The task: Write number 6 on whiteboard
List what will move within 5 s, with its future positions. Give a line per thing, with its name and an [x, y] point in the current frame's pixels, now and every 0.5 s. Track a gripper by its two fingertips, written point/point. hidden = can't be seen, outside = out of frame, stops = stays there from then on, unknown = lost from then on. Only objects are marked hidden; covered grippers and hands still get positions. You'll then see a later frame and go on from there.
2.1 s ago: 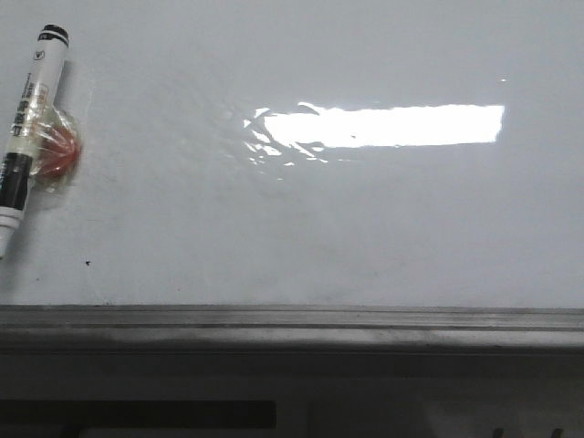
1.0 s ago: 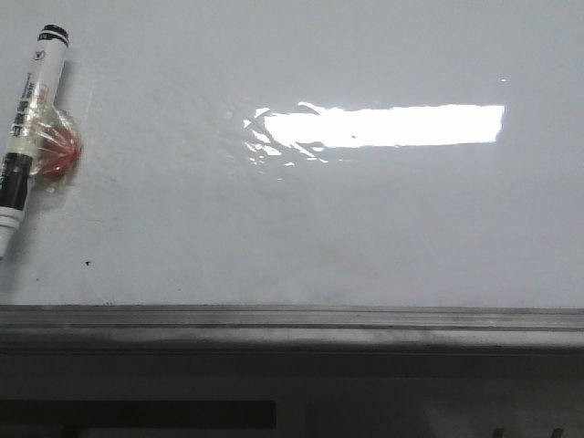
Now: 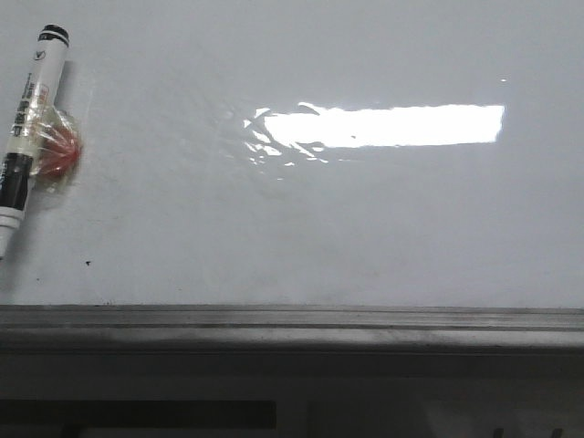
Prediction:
whiteboard marker with taped red magnet: [32, 142] [32, 142] [32, 142] [32, 142] [32, 142] [32, 142] [32, 142] [53, 144] [95, 130] [150, 124] [161, 119]
left gripper: outside outside outside outside outside outside [46, 194]/[7, 173] [64, 183]/[35, 171] [94, 180]/[64, 162] [131, 196]/[103, 157] [140, 193]/[112, 149]
right gripper: outside outside outside outside outside outside outside outside outside [561, 161]/[582, 169] [292, 86]/[391, 92]

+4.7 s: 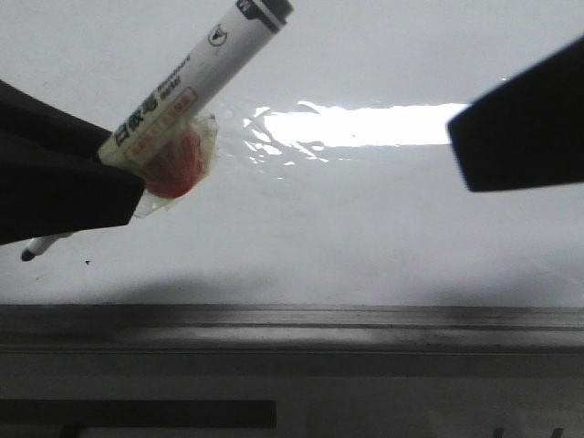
whiteboard marker with taped red magnet: [160, 124] [162, 115] [155, 121] [240, 75] [325, 28] [366, 13] [341, 47] [316, 80] [280, 31] [270, 60] [248, 96]
left gripper: [135, 201]/[108, 158] [143, 188]/[115, 142] [143, 188]/[113, 141] [104, 130]/[71, 86] [64, 73]/[30, 32] [40, 37]/[4, 0] [40, 35]/[4, 0] [39, 33]/[4, 0] [145, 121]/[107, 57] [216, 180]/[183, 133] [211, 196]/[178, 153]
right gripper: [459, 157]/[538, 155] [181, 38]/[292, 49] [140, 69]/[182, 73] outside outside outside outside [316, 33]/[350, 40] outside [284, 9]/[326, 13] [275, 21]/[329, 32]

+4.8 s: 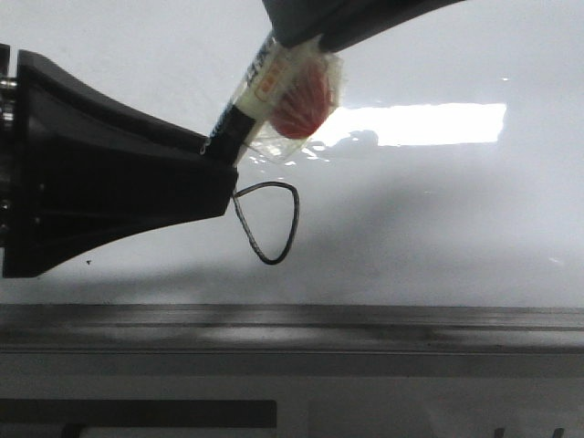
whiteboard marker with taped red magnet: [275, 88] [207, 107] [139, 127] [85, 143] [87, 143] stops
left gripper: [229, 191]/[205, 160] [183, 203]/[137, 143] [137, 215]/[68, 127] [100, 224]/[14, 114] outside outside outside outside outside outside outside
right gripper: [278, 24]/[325, 32] [271, 16]/[336, 32] [263, 8]/[348, 33] [257, 2]/[357, 33] outside outside outside outside outside outside outside

